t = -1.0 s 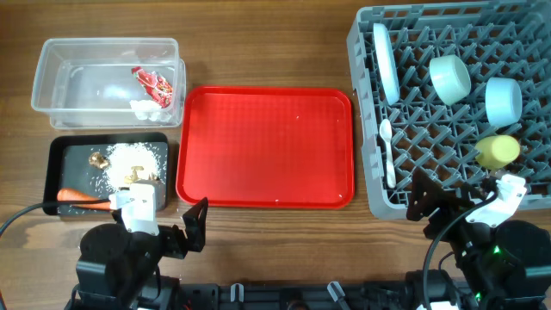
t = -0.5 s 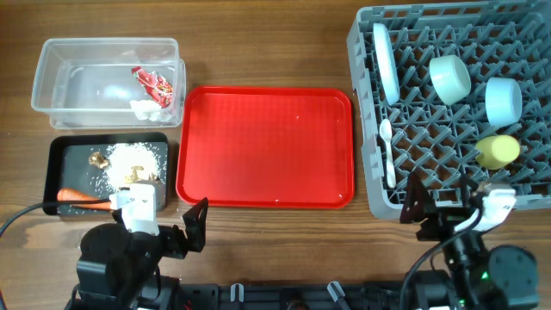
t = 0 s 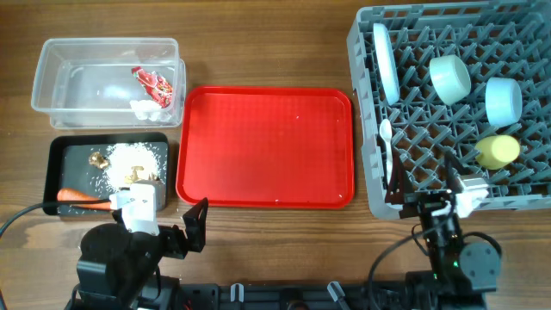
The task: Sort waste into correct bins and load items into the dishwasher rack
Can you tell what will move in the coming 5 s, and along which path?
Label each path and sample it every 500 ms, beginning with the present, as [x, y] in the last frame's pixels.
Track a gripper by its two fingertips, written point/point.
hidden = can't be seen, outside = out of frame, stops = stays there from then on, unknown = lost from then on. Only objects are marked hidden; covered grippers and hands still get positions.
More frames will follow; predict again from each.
robot's left gripper: [159, 194]/[206, 200] [159, 194]/[206, 200] [159, 194]/[206, 200] [159, 194]/[206, 200] [158, 195]/[205, 201] [145, 177]/[190, 176] [150, 161]/[195, 166] stops
robot's right gripper: [395, 157]/[437, 154] [378, 163]/[420, 156] stops

